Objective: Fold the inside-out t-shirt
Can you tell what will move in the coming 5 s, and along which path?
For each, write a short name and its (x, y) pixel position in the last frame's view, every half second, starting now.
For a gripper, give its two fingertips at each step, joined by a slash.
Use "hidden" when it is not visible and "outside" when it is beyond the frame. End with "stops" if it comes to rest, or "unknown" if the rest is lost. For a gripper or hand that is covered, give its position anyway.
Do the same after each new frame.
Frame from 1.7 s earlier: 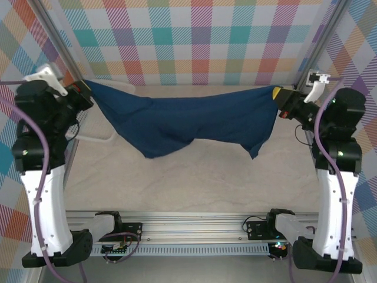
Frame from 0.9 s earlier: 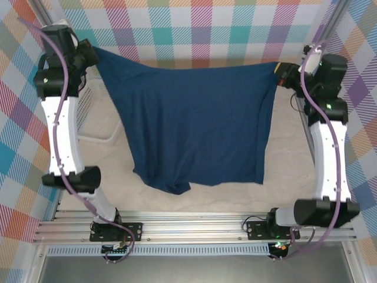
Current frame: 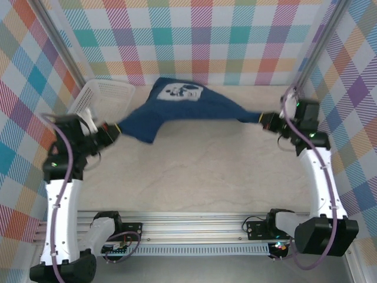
navy blue t-shirt: (180, 107) (184, 128) (187, 144) stops
robot's left gripper: (117, 128)/(117, 128) (122, 162)/(132, 152) (150, 126)/(163, 121) (160, 119)/(172, 115) (161, 125)/(173, 122) (158, 131)/(170, 128) stops
robot's right gripper: (261, 117)/(262, 117) (256, 147)/(263, 152) (252, 106)/(261, 108) (245, 106)/(252, 106) (248, 107)/(248, 107) (258, 105)/(258, 105) (261, 104)/(262, 104) (256, 99)/(263, 102) (245, 103)/(253, 103) (250, 106)/(256, 105) (254, 107)/(254, 107)

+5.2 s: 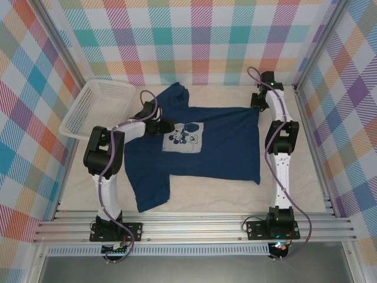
robot's left gripper: (160, 132)/(171, 128) (160, 132)/(171, 128) (160, 131)/(172, 128) (161, 129)/(173, 124) (158, 133)/(171, 127) (159, 138)/(172, 133) (157, 141)/(170, 136) (152, 172)/(166, 169) (137, 201)/(150, 198) (144, 207)/(153, 204) (144, 207)/(146, 206)
robot's right gripper: (258, 106)/(258, 106) (266, 101)/(268, 101) (265, 99)/(271, 101) (252, 137)/(260, 140) (258, 169)/(266, 174) (256, 174)/(263, 180) (261, 178)/(263, 179) (261, 168)/(261, 168) (258, 164)/(258, 164) stops

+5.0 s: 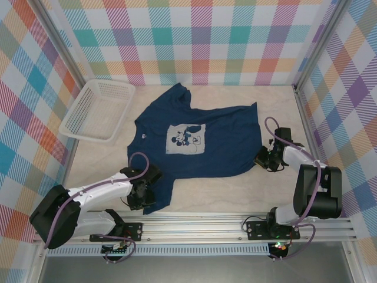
navy blue t-shirt: (188, 144) (192, 138) (182, 117) (179, 127) (191, 145) (194, 143) (196, 143) (197, 143) (197, 143) (196, 140) (195, 137)
robot's left gripper: (144, 207)/(146, 206) (151, 172)/(151, 172) (110, 93)/(110, 93) (29, 74)/(29, 74) (128, 59)/(130, 59) (142, 105)/(156, 101) (142, 144)/(156, 139) (150, 151)/(163, 146) (152, 147)/(166, 143) (138, 130)/(152, 125) (156, 158)/(171, 154)
robot's right gripper: (257, 162)/(257, 162) (261, 153)/(262, 153) (284, 100)/(284, 100) (320, 99)/(320, 99) (278, 79)/(282, 80) (236, 104)/(246, 106) (252, 137)/(261, 140) (260, 148)/(267, 150) (266, 151)/(272, 152) (254, 156)/(258, 157) (254, 159)/(264, 159)

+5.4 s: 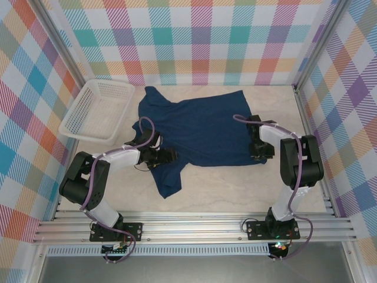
robot's left gripper: (159, 163)/(173, 159) (159, 163)/(173, 159) (159, 163)/(173, 159) (159, 162)/(173, 159) (159, 162)/(173, 158) (159, 162)/(173, 158) (158, 161)/(172, 157) (145, 169)/(161, 165) (145, 180)/(161, 176) (140, 187)/(150, 183) (141, 183)/(145, 182)
robot's right gripper: (261, 158)/(268, 158) (275, 154)/(279, 154) (266, 159)/(273, 160) (270, 159)/(274, 160) (266, 156)/(270, 157) (273, 159)/(273, 159) (280, 158)/(281, 159) (257, 150)/(265, 151) (232, 157)/(239, 159) (235, 159)/(243, 160) (244, 156)/(252, 156)

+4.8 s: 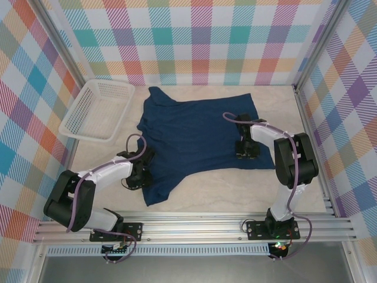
robot's left gripper: (141, 186)/(145, 185) (140, 177)/(152, 174) (145, 196)/(154, 194) (148, 199)/(149, 198) (146, 187)/(146, 187) (148, 184)/(148, 184) (148, 184)/(148, 184) (144, 180)/(145, 180) (131, 181)/(131, 181) (128, 178)/(128, 177) (132, 151)/(132, 151)
robot's right gripper: (242, 157)/(250, 157) (244, 156)/(252, 155) (243, 155)/(251, 155) (243, 153)/(251, 153) (259, 155)/(269, 159) (274, 163)/(282, 170) (274, 164)/(277, 166) (275, 164)/(275, 164) (274, 166)/(274, 167) (271, 167)/(271, 167) (267, 153)/(267, 153)

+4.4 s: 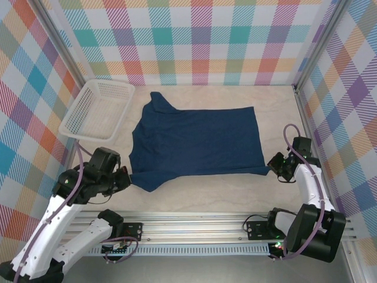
navy blue t-shirt: (193, 142) (193, 140) (193, 138) (193, 137) stops
robot's left gripper: (127, 180)/(127, 180) (132, 156)/(132, 156) (137, 136)/(137, 136) (136, 132)/(136, 132) (139, 129)/(139, 129) (142, 126)/(150, 122) (147, 147)/(157, 143) (155, 143)/(157, 142) (159, 129)/(159, 129) (160, 119)/(165, 117) (146, 141)/(157, 137)
robot's right gripper: (272, 167)/(272, 167) (268, 155)/(268, 155) (263, 147)/(263, 147) (263, 145)/(263, 145) (260, 143)/(263, 144) (260, 134)/(268, 137) (249, 135)/(257, 138) (248, 138)/(256, 141) (248, 139)/(256, 142) (248, 139)/(257, 142) (247, 153)/(256, 156)

